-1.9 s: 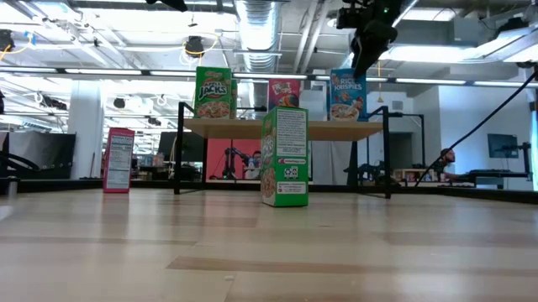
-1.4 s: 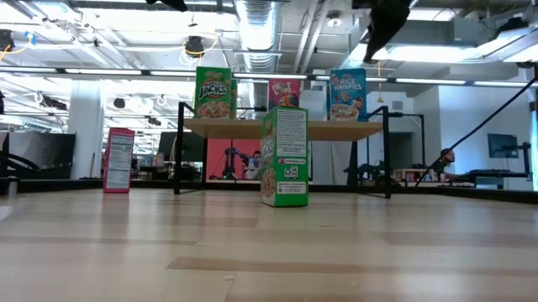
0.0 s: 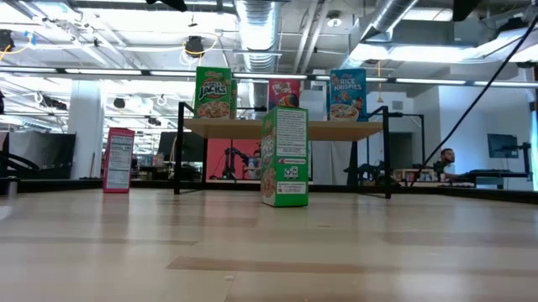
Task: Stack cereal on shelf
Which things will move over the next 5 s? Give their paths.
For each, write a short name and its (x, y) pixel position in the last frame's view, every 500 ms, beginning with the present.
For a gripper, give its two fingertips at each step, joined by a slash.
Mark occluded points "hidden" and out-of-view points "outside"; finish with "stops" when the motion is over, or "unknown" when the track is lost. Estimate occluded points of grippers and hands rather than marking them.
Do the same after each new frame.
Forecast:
robot's left gripper: (187, 9)/outside (189, 7)/outside (156, 35)/(160, 22) (122, 55)/(141, 51) (129, 59)/(141, 53) (138, 59)/(145, 53) (127, 78)/(150, 78) (121, 88)/(151, 91) (120, 89)/(147, 92) (117, 114)/(145, 117) (113, 114)/(131, 116)
robot's right gripper: outside/(459, 22) outside/(410, 23) outside/(393, 13) outside/(393, 15) outside/(392, 15) outside/(387, 17) outside/(384, 20) outside/(386, 20) outside/(394, 14) outside/(400, 9) outside/(401, 8)

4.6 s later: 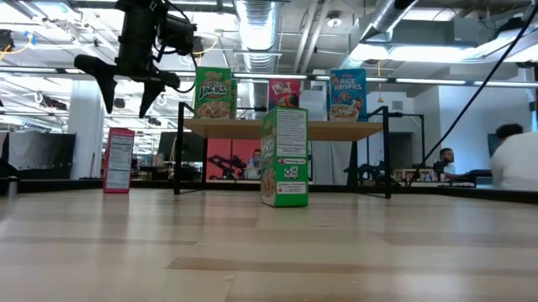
green Apple Jacks box: (221, 100) (228, 99) (239, 99) stops
robot's left gripper: (113, 113)/(141, 117) (113, 114)/(125, 113) (121, 115)/(114, 111) (113, 111)/(111, 111) (101, 86)/(107, 89) (114, 63)/(124, 49) (130, 62)/(135, 40) (133, 54)/(136, 31) (133, 54)/(136, 31) (134, 56)/(139, 35) (158, 34)/(161, 10)
robot's right gripper: outside/(400, 9) outside/(401, 8) outside/(397, 8) outside/(386, 17) outside/(352, 25) outside outside outside (408, 18)/(401, 41) (414, 67)/(414, 87) (417, 80)/(417, 96)

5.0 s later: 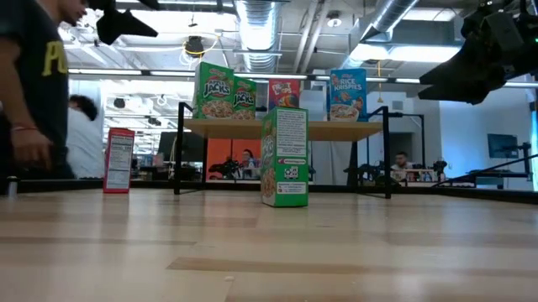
robot's left gripper: (158, 34)/(161, 10) (198, 36)/(205, 14) (212, 35)/(225, 21) (230, 50)/(242, 38) (244, 72)/(254, 58) (240, 74)/(251, 62) (236, 77)/(246, 65) (235, 77)/(245, 66) (227, 68)/(237, 57) (218, 55)/(228, 42) (187, 52)/(202, 43)

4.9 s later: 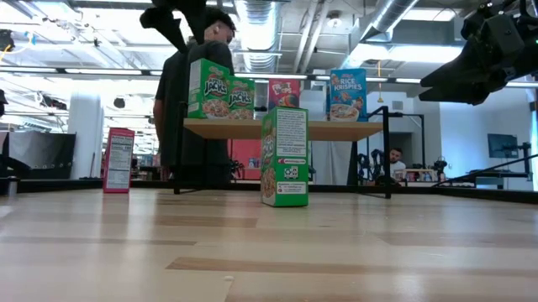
green Apple Jacks box: (209, 90) (212, 90) (214, 91) (222, 91) (222, 91) (224, 91) (227, 91) stops
robot's left gripper: (188, 53)/(202, 44) (188, 59)/(203, 52) (199, 66)/(212, 60) (209, 64)/(221, 57) (228, 53)/(242, 44) (226, 66)/(241, 59) (233, 74)/(247, 65) (238, 71)/(251, 60) (246, 63)/(258, 53) (250, 70)/(262, 58) (248, 78)/(260, 67)

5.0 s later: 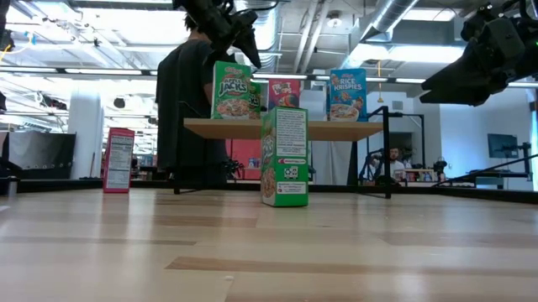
green Apple Jacks box: (231, 91) (229, 91) (223, 91) (220, 91) (220, 91) (220, 91) (225, 91) (230, 91) stops
robot's left gripper: (248, 78)/(260, 67) (240, 84)/(253, 74) (234, 86)/(247, 79) (233, 86)/(246, 79) (222, 71)/(234, 63) (218, 66)/(231, 59) (227, 71)/(241, 63) (236, 67)/(247, 59) (231, 48)/(240, 39) (224, 55)/(227, 45) (222, 74)/(225, 71)

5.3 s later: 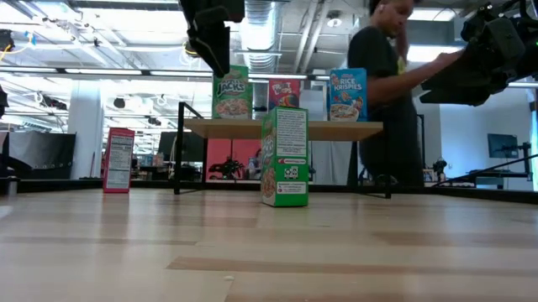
robot's left gripper: (224, 75)/(228, 73) (216, 78)/(219, 76) (218, 76)/(220, 72) (213, 79)/(212, 78) (217, 77)/(220, 75) (223, 95)/(230, 95) (227, 101)/(237, 100) (228, 114)/(239, 115) (233, 110)/(243, 109) (238, 102)/(249, 100) (238, 103)/(249, 100)

